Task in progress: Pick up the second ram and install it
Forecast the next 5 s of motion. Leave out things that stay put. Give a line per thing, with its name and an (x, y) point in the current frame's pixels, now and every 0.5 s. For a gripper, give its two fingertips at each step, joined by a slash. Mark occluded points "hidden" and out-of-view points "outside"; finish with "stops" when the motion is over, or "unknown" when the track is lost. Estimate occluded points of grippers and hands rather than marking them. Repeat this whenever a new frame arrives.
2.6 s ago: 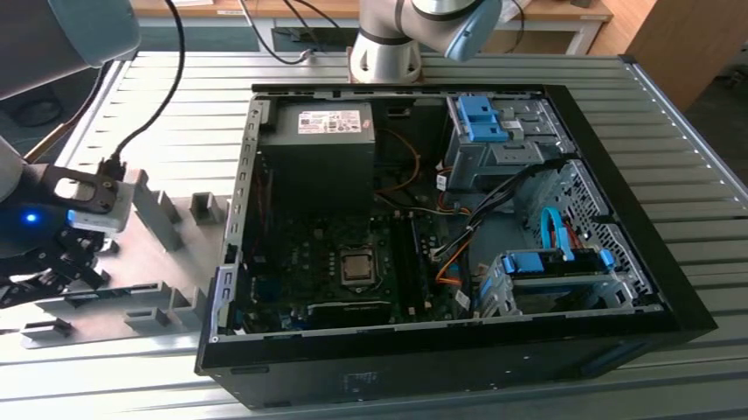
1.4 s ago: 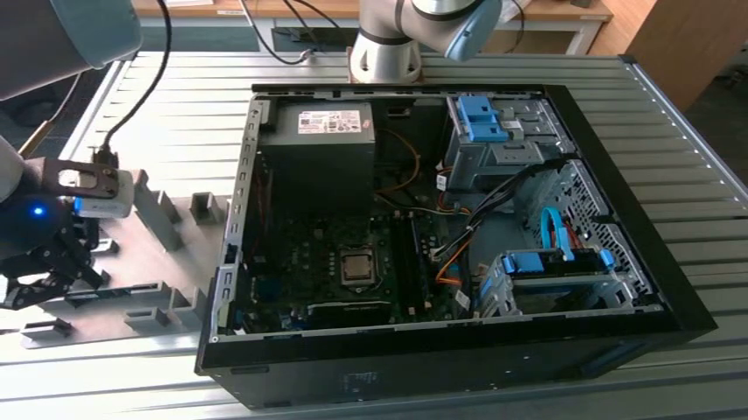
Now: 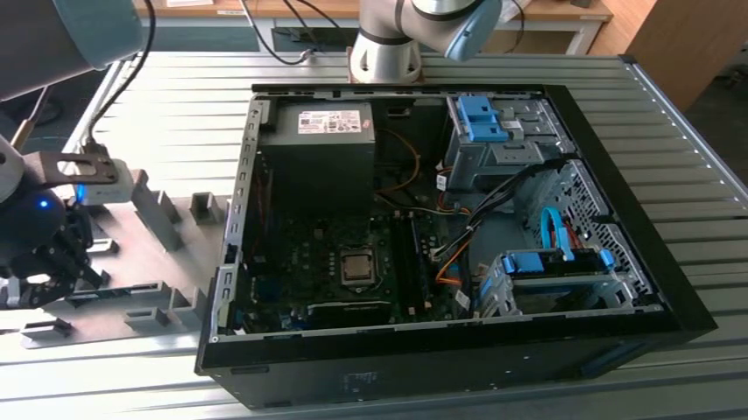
gripper: (93, 292)/(93, 292) (94, 291)/(93, 291) (94, 290)/(94, 290) (94, 290)/(94, 290) (94, 290)/(94, 290) (96, 283)/(92, 297) (97, 280)/(91, 301) (99, 281)/(93, 303) (103, 285)/(97, 306) stops

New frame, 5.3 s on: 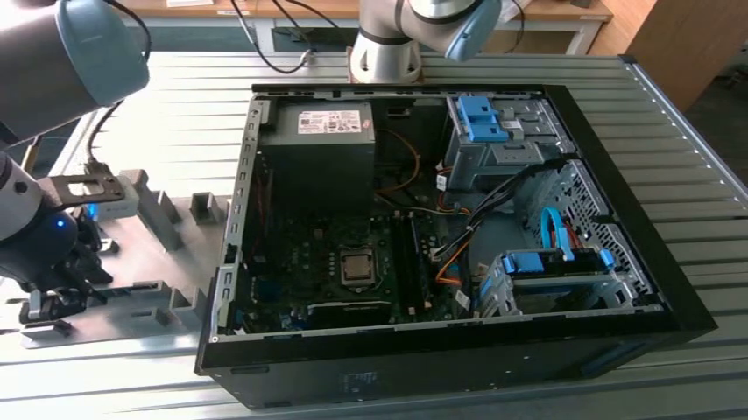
RAM stick: (101, 295) (101, 295) (101, 295) (101, 295) (101, 293) (101, 293) (101, 293) (100, 292) (95, 289) (91, 286) (86, 282)
gripper: (105, 290)/(100, 310) (106, 290)/(101, 311) (106, 290)/(101, 311) (106, 293)/(102, 309) (104, 299)/(104, 302) (104, 299)/(104, 302) (104, 299)/(104, 302) (104, 299)/(103, 302) (100, 296)/(100, 299) (96, 292)/(95, 295) (91, 288)/(90, 291)

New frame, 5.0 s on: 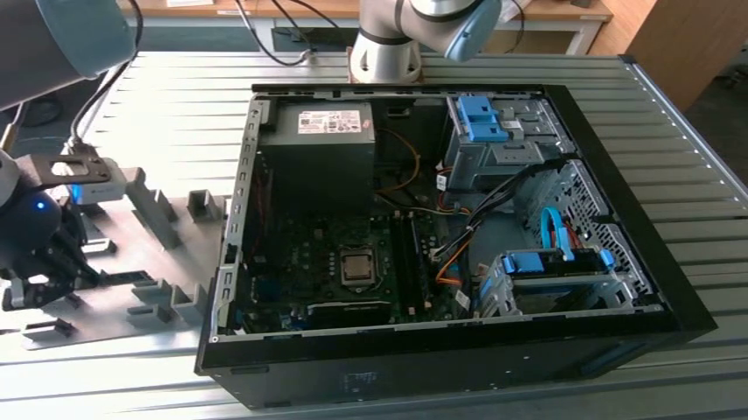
RAM stick: (86, 282) (83, 279) (79, 276) (75, 272) (69, 266) (64, 260) (58, 253) (53, 247) (46, 239) (40, 231) (37, 224)
gripper: (91, 288)/(90, 291) (87, 285)/(86, 288) (83, 282)/(82, 285) (79, 279)/(78, 282) (72, 274)/(72, 277) (65, 268)/(64, 271) (56, 261)/(55, 264) (48, 254)/(46, 257) (38, 246)/(37, 250) (30, 240)/(29, 243) (21, 233)/(20, 236)

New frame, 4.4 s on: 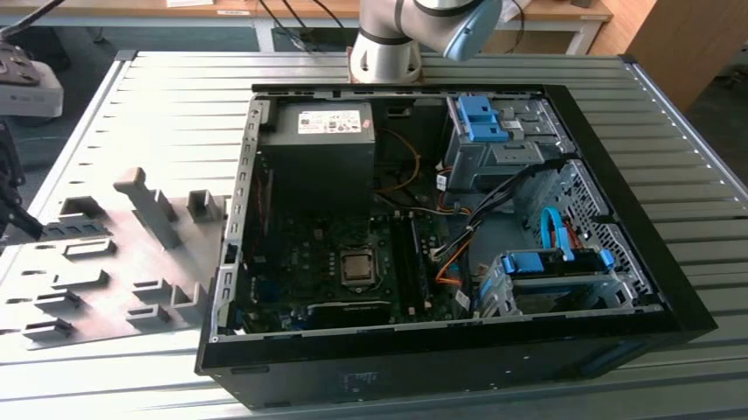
RAM stick: (41, 232) (38, 225) (35, 219) (32, 212) (30, 203) (29, 195) (27, 187) (24, 177) (22, 169) (19, 160) (16, 150)
gripper: (32, 241)/(30, 244) (23, 234)/(22, 238) (14, 227)/(13, 231) (5, 220)/(4, 224) outside outside outside outside outside outside outside

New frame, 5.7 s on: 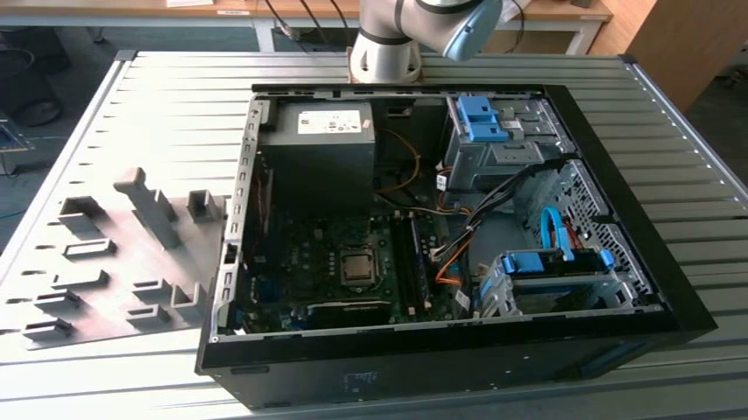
RAM stick: (13, 139) (9, 129) (6, 122) (2, 114) hidden hidden hidden hidden (15, 91) (25, 98) (42, 111)

